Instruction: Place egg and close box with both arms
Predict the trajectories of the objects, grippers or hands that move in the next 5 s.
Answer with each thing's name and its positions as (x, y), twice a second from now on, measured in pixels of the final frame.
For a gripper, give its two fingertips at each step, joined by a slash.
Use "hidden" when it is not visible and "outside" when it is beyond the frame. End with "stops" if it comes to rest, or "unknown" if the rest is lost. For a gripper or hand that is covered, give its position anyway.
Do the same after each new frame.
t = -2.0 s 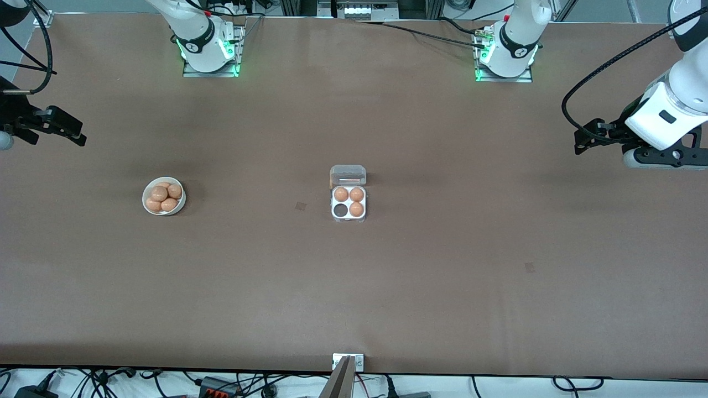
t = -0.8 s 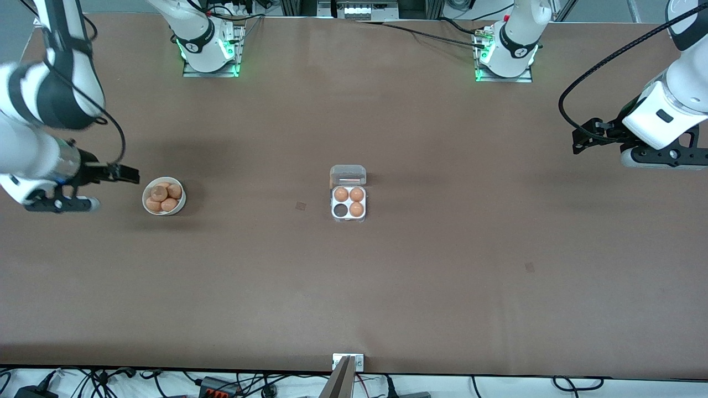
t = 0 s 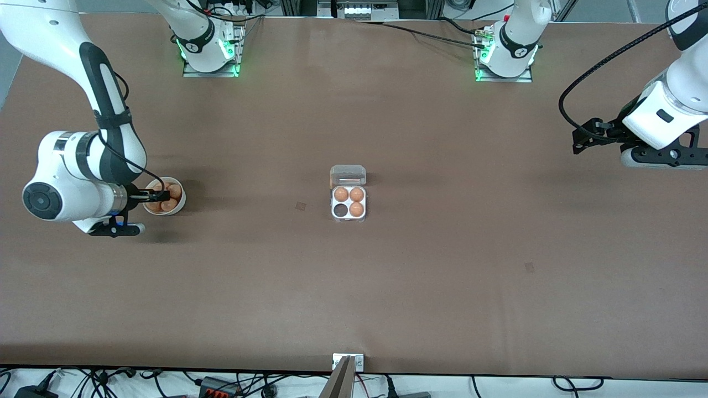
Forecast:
brown egg: (159, 193) (159, 193) (159, 193) (159, 193) (160, 197) (179, 207) (256, 220) (320, 217) (341, 209) stops
robot's right gripper: (136, 194)/(166, 195) (143, 191)/(171, 191) (148, 191)/(170, 190) (152, 191)/(167, 191) (144, 193)/(159, 193) (169, 208)/(185, 205) (253, 220)/(268, 218) (315, 212)/(331, 213) (332, 206)/(347, 208) (333, 205)/(347, 207) (324, 206)/(349, 209)

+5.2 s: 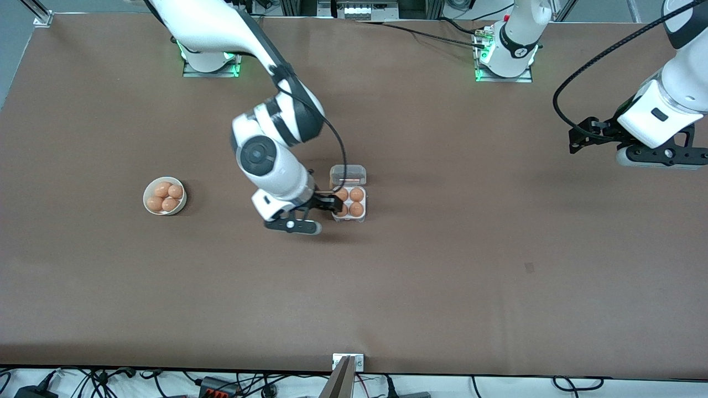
clear plastic egg box lid: (347, 175) (347, 175) (347, 175) (347, 175) (347, 175) (347, 175) (347, 175) (347, 175) (347, 175) (348, 190) (348, 201)
robot's left gripper: (572, 150)/(616, 152) (559, 148)/(603, 152) (557, 149)/(599, 153) (556, 162)/(584, 165) (560, 160)/(560, 160) (500, 158)/(500, 158) (414, 145)/(414, 145) (371, 148)/(372, 148) (354, 162)/(355, 162) (356, 183)/(356, 184) (362, 197)/(363, 198)
robot's right gripper: (302, 208)/(333, 211) (229, 207)/(267, 209) (123, 210)/(164, 214) (75, 199)/(114, 206) (28, 173)/(74, 176) (48, 150)/(91, 153) (44, 145)/(88, 148) (43, 144)/(87, 147) (44, 143)/(88, 146) (49, 146)/(92, 148) (50, 147)/(94, 149)

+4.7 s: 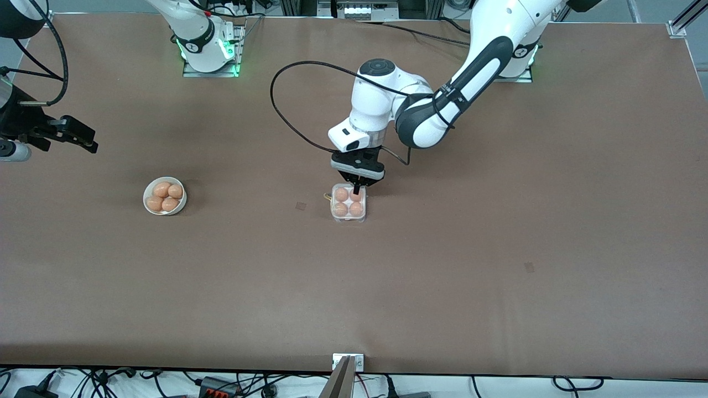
robot's left gripper: (356, 192)/(357, 192) (378, 205)/(379, 205) (405, 201)/(405, 201) (442, 199)/(443, 199) (475, 186)/(478, 187) (514, 172)/(533, 174) (546, 141)/(590, 145) (565, 146)/(609, 147) stops

